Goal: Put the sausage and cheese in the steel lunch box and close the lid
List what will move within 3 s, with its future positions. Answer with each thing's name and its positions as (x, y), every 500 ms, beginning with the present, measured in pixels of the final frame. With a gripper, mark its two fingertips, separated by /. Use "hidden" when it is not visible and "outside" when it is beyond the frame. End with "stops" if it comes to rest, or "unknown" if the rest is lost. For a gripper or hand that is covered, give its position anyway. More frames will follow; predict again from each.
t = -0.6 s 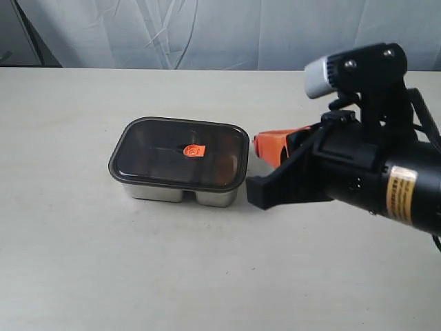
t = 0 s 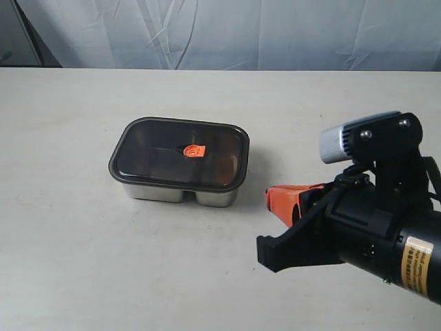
robot's right gripper: (270, 197)/(270, 197) (262, 200)/(262, 200) outside outside outside outside unknown

